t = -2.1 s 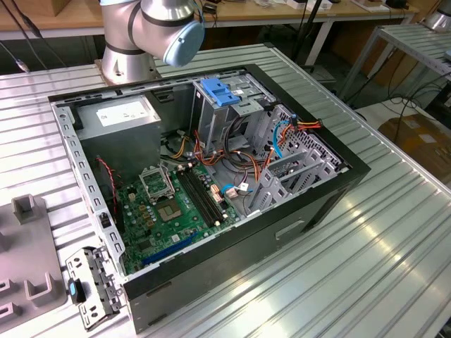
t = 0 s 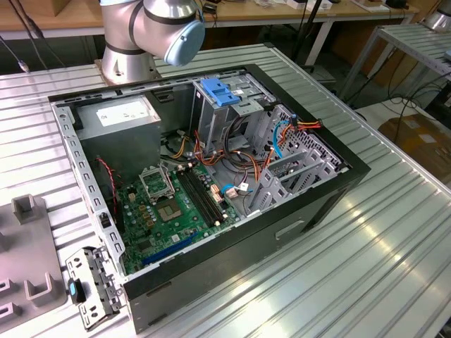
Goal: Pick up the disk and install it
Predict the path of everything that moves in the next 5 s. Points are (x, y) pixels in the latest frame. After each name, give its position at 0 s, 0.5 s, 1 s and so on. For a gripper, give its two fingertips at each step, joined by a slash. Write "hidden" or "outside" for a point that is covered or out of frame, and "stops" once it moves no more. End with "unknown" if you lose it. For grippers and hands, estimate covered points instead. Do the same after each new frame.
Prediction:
hard disk in blue caddy: hidden hidden hidden hidden hidden hidden hidden (3, 90) (5, 81) (8, 72) (12, 68)

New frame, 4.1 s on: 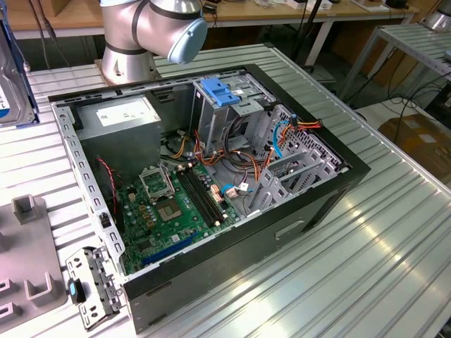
hard disk in blue caddy: (6, 79) (9, 71) (13, 67) (17, 63) (34, 62) (51, 60) (68, 59) (86, 57) (103, 56) (120, 54) (137, 52)
gripper: outside outside outside outside outside (11, 40)/(14, 52) (37, 37)/(41, 49) (57, 36)/(62, 47) (79, 33)/(85, 45) (97, 32)/(104, 43) (117, 30)/(124, 40)

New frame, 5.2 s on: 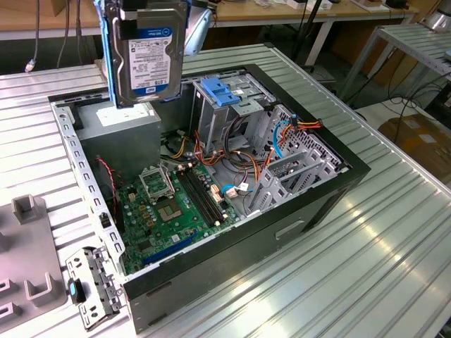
hard disk in blue caddy: (144, 51) (154, 52) (157, 54) (157, 55) (158, 56) (159, 58) (162, 61) (165, 64) (168, 68) (171, 72) (174, 75)
gripper: (123, 30)/(130, 40) (133, 31)/(140, 42) (134, 33)/(142, 43) (135, 34)/(142, 44) (135, 34)/(142, 44) (136, 36)/(144, 46) (139, 39)/(147, 49) (142, 43)/(150, 54) (144, 46)/(153, 57) (147, 49)/(156, 61) (150, 53)/(159, 65)

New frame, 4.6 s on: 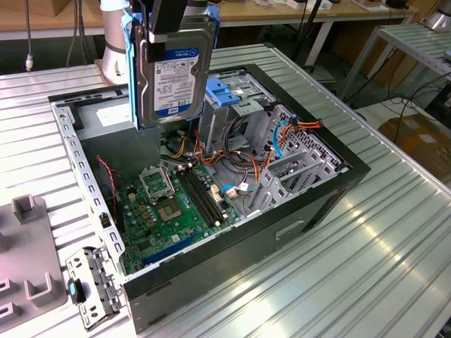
hard disk in blue caddy: (172, 73) (174, 75) (177, 78) (178, 79) (178, 79) (178, 78) (178, 77) (179, 76) (180, 75) (181, 74) (185, 73)
gripper: (148, 50)/(157, 62) (150, 53)/(159, 65) (153, 56)/(162, 69) (154, 58)/(163, 70) (154, 58)/(163, 70) (154, 57)/(163, 70) (154, 55)/(163, 67) (154, 51)/(163, 63) (154, 51)/(163, 63) (155, 51)/(165, 63) (160, 50)/(169, 62)

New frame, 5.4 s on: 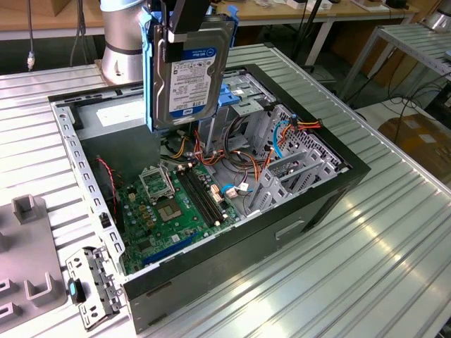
hard disk in blue caddy: (189, 73) (195, 77) (204, 83) (217, 89) (230, 87) (236, 86) (243, 85) (249, 87) (260, 96) (273, 99) (288, 97)
gripper: (164, 50)/(174, 62) (169, 51)/(179, 63) (182, 65)/(193, 78) (196, 66)/(207, 79) (208, 64)/(219, 77) (216, 63)/(228, 75) (224, 62)/(236, 74) (231, 66)/(244, 79) (242, 75)/(255, 88) (257, 76)/(271, 89) (274, 75)/(288, 87)

